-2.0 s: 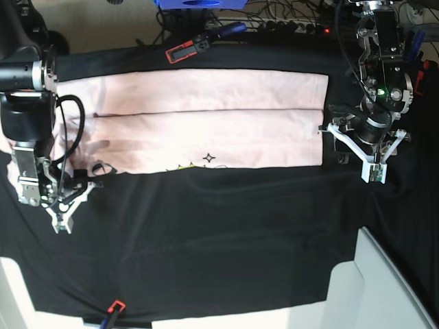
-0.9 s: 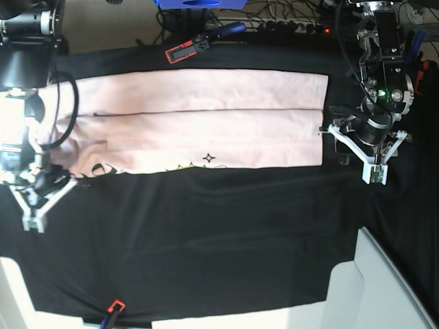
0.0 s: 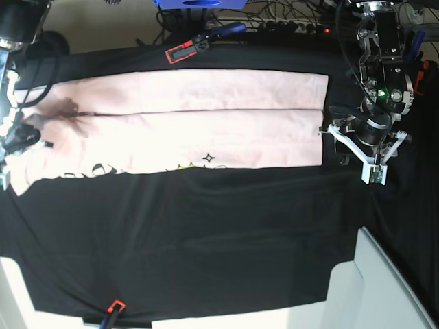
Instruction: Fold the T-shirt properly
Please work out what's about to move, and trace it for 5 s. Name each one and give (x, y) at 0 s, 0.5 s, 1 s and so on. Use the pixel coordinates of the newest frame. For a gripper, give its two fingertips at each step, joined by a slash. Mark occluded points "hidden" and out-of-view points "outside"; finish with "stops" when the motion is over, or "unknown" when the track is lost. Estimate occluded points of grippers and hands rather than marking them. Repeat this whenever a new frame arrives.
robot's right gripper: (25, 144)/(24, 144) (20, 137)/(19, 137) (21, 122)/(20, 121) (23, 111)/(21, 110) (32, 95)/(31, 95) (32, 88)/(31, 88) (32, 88)/(31, 87) (51, 119)/(49, 119) (73, 128)/(72, 127) (87, 141)/(64, 139) (54, 128)/(54, 128)

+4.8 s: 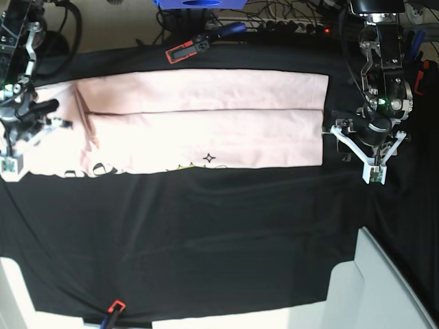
robot's left gripper: (364, 154)/(344, 153) (363, 154)/(343, 153) (363, 153)/(343, 152) (314, 149)/(305, 148) (294, 140)/(293, 140) (305, 141)/(305, 141) (308, 136)/(308, 136) (328, 137)/(328, 137) (341, 153)/(341, 153) (367, 121)/(349, 126) (359, 108)/(341, 110)
robot's right gripper: (40, 136)/(40, 136) (82, 111)/(82, 111) outside (13, 174)/(13, 174) (27, 165)/(27, 165) (11, 153)/(11, 153) (1, 181)/(1, 181) (17, 181)/(17, 181) (18, 181)/(18, 181) outside outside

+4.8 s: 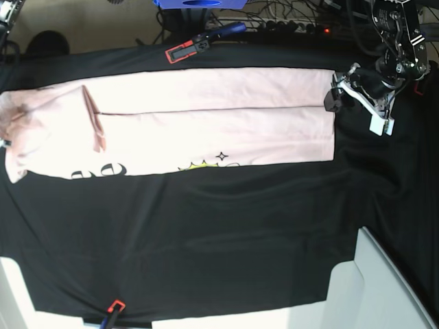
pale pink T-shirt: (171, 121) (171, 121) (171, 122) (171, 121) (175, 123) (173, 124) (166, 126) (157, 126) (149, 126) (145, 126) (143, 126)
robot's left gripper: (347, 104)/(328, 104) (356, 114)/(338, 117) (329, 119)/(312, 123) (320, 116)/(316, 117) (321, 117)/(319, 117) (345, 128)/(343, 128) (282, 131)/(280, 131) (236, 139)/(233, 139) (200, 137)/(197, 136) (188, 136)/(185, 135) (171, 137)/(161, 132)
robot's right gripper: outside (1, 146)/(0, 146) outside outside outside (0, 144)/outside (0, 143)/outside stops

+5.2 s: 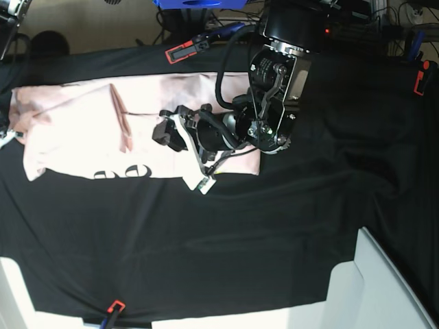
robot's left gripper: (168, 138)/(156, 131) (218, 153)/(217, 153) (323, 125)/(323, 125) (338, 108)/(338, 108) (339, 107)/(339, 107) (340, 107)/(340, 107) (340, 105)/(340, 105) (340, 105)/(340, 105) (340, 105)/(340, 105) (342, 105)/(342, 105) (388, 91)/(388, 91)
robot's right gripper: (3, 143)/(3, 143) (4, 143)/(3, 143) outside (6, 151)/outside (8, 151)/outside (19, 140)/(5, 127) (21, 133)/(9, 120) (45, 140)/(30, 129) (47, 128)/(45, 127) (39, 123)/(37, 123) (47, 138)/(45, 138)

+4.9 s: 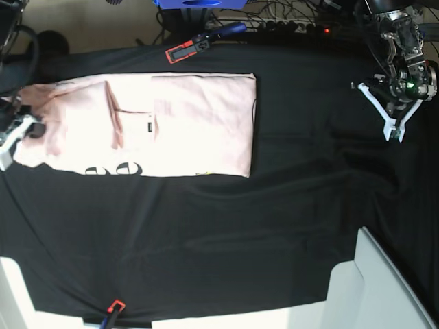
pale pink T-shirt: (136, 125) (147, 127) (167, 127) (176, 127) (184, 128) (191, 127) (191, 127) (196, 126) (200, 123) (204, 120) (204, 119)
robot's left gripper: (379, 96)/(379, 96) (400, 80)/(400, 80) (399, 71)/(399, 71) (399, 69)/(399, 69) (399, 62)/(399, 62) (399, 60)/(399, 60) (399, 59)/(399, 59) (399, 60)/(399, 60) (399, 60)/(399, 60) (411, 58)/(411, 58) (381, 93)/(381, 93)
robot's right gripper: (45, 134)/(43, 134) (73, 145)/(71, 145) (121, 131)/(119, 131) (169, 126)/(166, 125) (196, 130)/(193, 130) (214, 129)/(211, 128) (214, 128)/(211, 127) (233, 125)/(230, 125) (249, 136)/(225, 136) (187, 130)/(186, 130) (160, 114)/(159, 114)

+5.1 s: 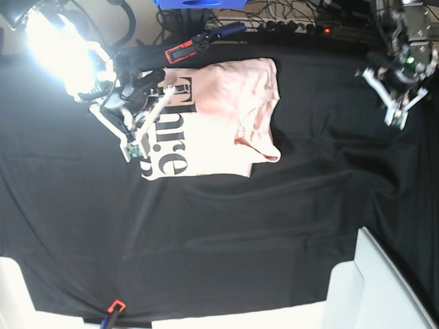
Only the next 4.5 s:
robot's left gripper: (373, 104)/(372, 104) (338, 128)/(312, 110) (341, 152)/(312, 142) (310, 155)/(284, 148) (292, 157)/(267, 152) (274, 158)/(257, 157) (266, 157)/(265, 157) (267, 173)/(266, 172) (254, 182)/(254, 182) (256, 188)/(255, 188)
robot's right gripper: (156, 115)/(155, 115) (132, 117)/(131, 117) (134, 116)/(134, 116) (140, 106)/(139, 106) stops

